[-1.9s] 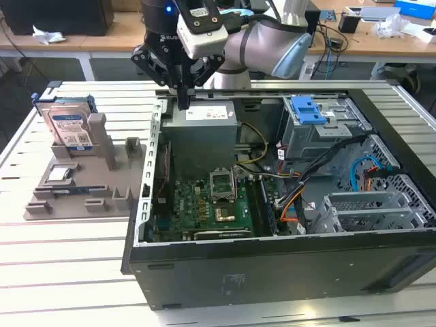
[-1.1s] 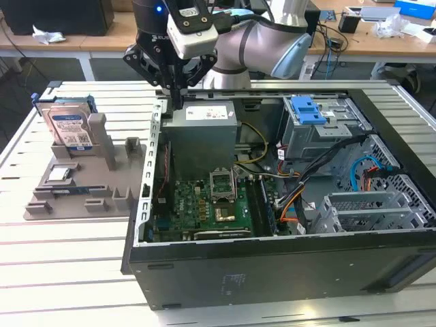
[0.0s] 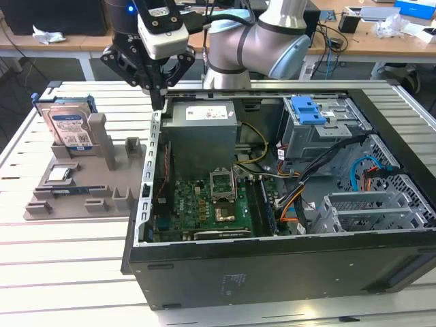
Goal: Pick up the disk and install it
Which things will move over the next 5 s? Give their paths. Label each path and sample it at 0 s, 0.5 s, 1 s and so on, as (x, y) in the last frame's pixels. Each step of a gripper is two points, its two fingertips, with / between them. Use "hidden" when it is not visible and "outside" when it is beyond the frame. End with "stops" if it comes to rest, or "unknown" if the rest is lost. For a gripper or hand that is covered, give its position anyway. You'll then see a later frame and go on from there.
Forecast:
black two-finger gripper: (155, 110)/(161, 110) (149, 110)/(154, 110) (143, 110)/(148, 110) (138, 110)/(143, 110) (132, 110)/(138, 110) (126, 111)/(132, 110) (121, 111)/(127, 110) (117, 111)/(122, 110) (111, 111)/(116, 110) (106, 111)/(111, 110) (100, 112)/(105, 110)

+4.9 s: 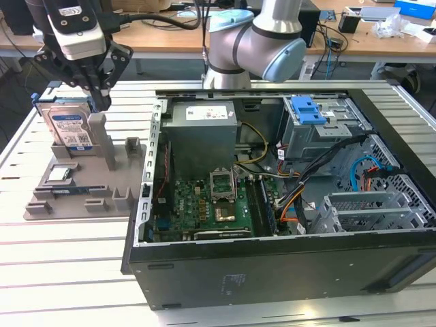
black two-finger gripper: (101, 112)/(106, 110) (96, 112)/(101, 110) (92, 111)/(98, 110) (89, 111)/(95, 110) (85, 111)/(91, 109) (82, 108)/(87, 107) (80, 106)/(86, 105) (78, 104)/(83, 103) (74, 102)/(80, 101) (72, 101)/(78, 99) (71, 98)/(77, 97)

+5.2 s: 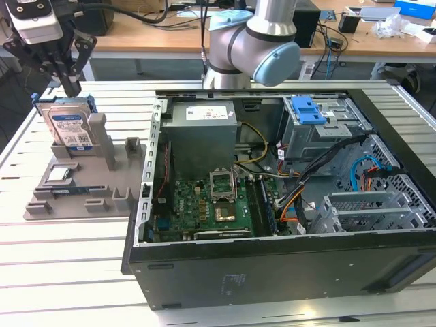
black two-finger gripper: (71, 97)/(76, 96) (62, 95)/(68, 93) (55, 93)/(60, 92) (49, 94)/(54, 92) (43, 94)/(48, 92) (38, 94)/(43, 92) stops

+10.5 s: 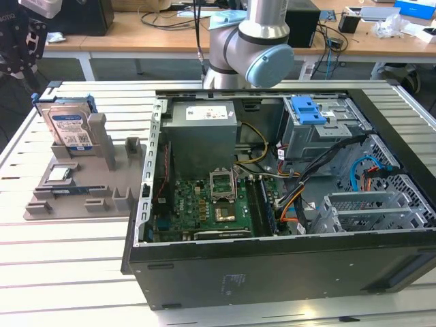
black two-finger gripper: (33, 93)/(37, 91) (33, 93)/(37, 91) (32, 93)/(36, 90) (32, 93)/(35, 90) (32, 93)/(35, 90) (31, 93)/(35, 90) (31, 92)/(35, 89) (31, 92)/(34, 89) (31, 92)/(34, 89) (28, 94)/(36, 87) (22, 98)/(42, 82)

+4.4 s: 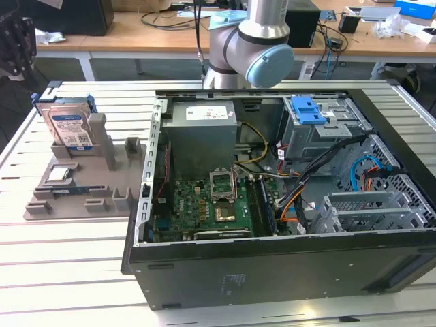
black two-finger gripper: (29, 93)/(35, 88) (24, 97)/(41, 83) (22, 98)/(42, 82) (23, 98)/(42, 82) (26, 96)/(44, 80) (29, 94)/(45, 78) (33, 92)/(47, 76) (36, 89)/(49, 73) (39, 87)/(51, 71) (42, 85)/(52, 69) (45, 84)/(54, 68)

